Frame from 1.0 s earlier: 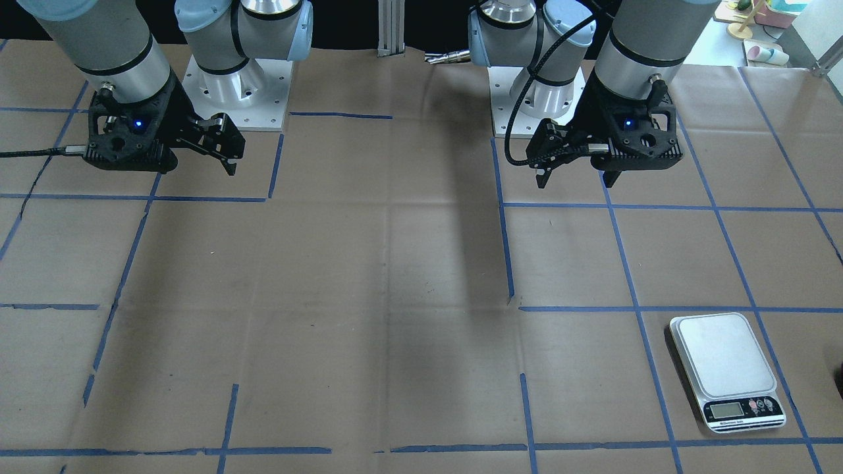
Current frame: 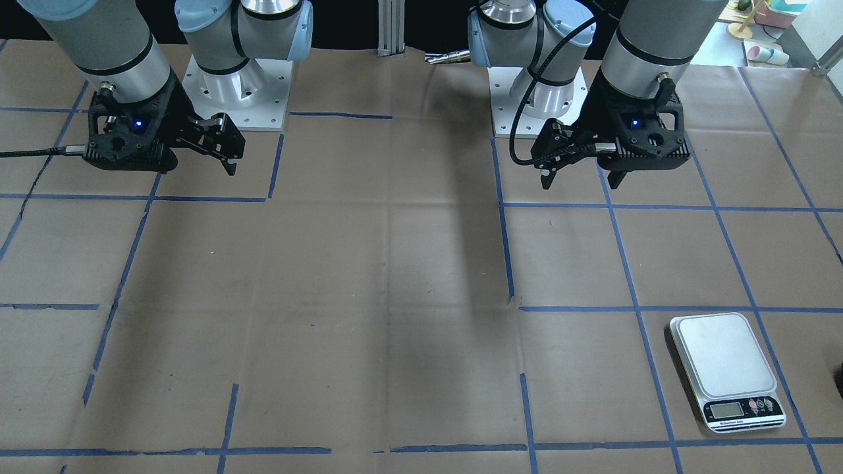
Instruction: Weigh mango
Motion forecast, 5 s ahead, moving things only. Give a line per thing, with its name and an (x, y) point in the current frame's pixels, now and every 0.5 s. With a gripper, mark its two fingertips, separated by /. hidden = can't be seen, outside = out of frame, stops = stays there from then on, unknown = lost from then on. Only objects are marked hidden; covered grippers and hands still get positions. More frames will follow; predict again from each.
robot's left gripper: (608, 186)/(547, 186) (680, 214)/(621, 216) (800, 246)/(742, 247) outside outside outside outside outside outside outside outside/(831, 364)

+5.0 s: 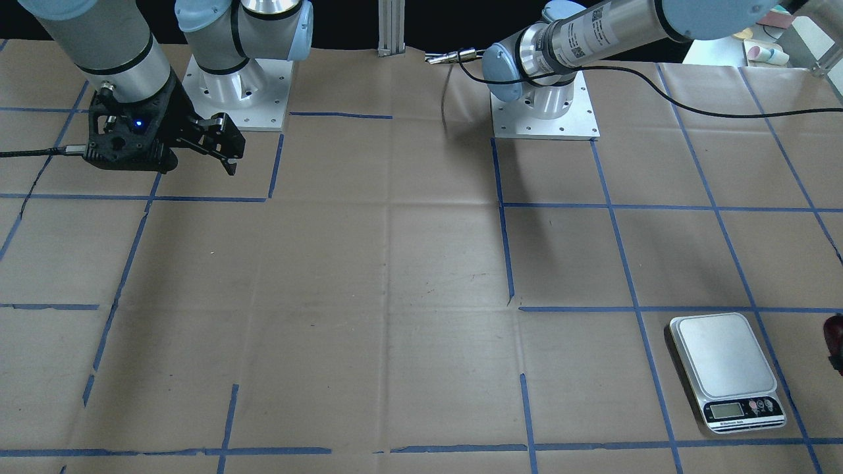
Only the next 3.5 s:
red-yellow mango: (842, 348) (763, 346) (750, 349) (744, 351) stops
robot's left gripper: outside/(835, 365) (769, 350)/(738, 353) (742, 361)/(712, 364) (767, 360)/(726, 366) (784, 321)/(736, 331) (685, 244)/(633, 254) (605, 209)/(549, 218) (599, 192)/(542, 200)

